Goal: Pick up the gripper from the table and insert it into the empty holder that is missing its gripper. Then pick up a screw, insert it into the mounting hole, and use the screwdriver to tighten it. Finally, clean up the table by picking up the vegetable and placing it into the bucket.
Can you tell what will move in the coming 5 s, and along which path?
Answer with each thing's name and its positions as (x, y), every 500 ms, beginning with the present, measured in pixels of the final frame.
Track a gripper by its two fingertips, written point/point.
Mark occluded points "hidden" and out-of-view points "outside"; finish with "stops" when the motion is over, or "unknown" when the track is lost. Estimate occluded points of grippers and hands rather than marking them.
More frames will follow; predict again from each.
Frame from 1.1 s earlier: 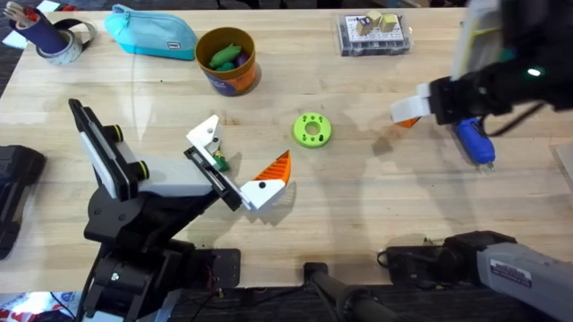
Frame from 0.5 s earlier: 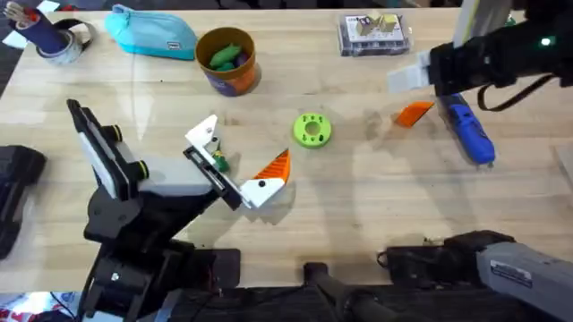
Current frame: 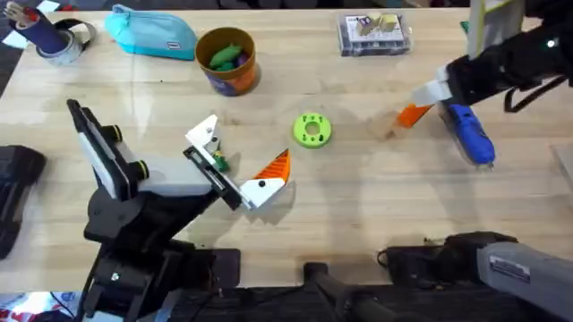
orange gripper finger: (415, 114) (415, 114) (416, 111) (413, 95) (362, 76) (276, 110) (250, 126) (241, 125) (235, 126) (223, 123) (227, 122)
robot's right gripper: (421, 95)/(462, 79) (411, 115)/(440, 102) (416, 113)/(422, 111) (428, 90)/(428, 90) (373, 76)/(373, 76) (286, 109)/(286, 109) (262, 124)/(262, 124) (254, 119)/(254, 119) (248, 125)/(248, 125) (236, 122)/(236, 122) (239, 116)/(239, 116)

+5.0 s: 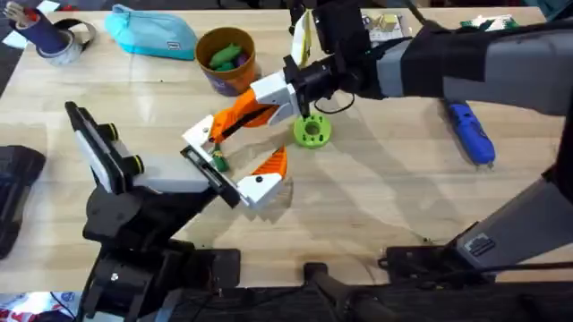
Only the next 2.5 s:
robot's right gripper: (239, 116)/(239, 116) (226, 129)/(226, 129) (224, 127)/(224, 127) (222, 126)/(222, 126) (215, 129)/(223, 135) (215, 126)/(231, 140)

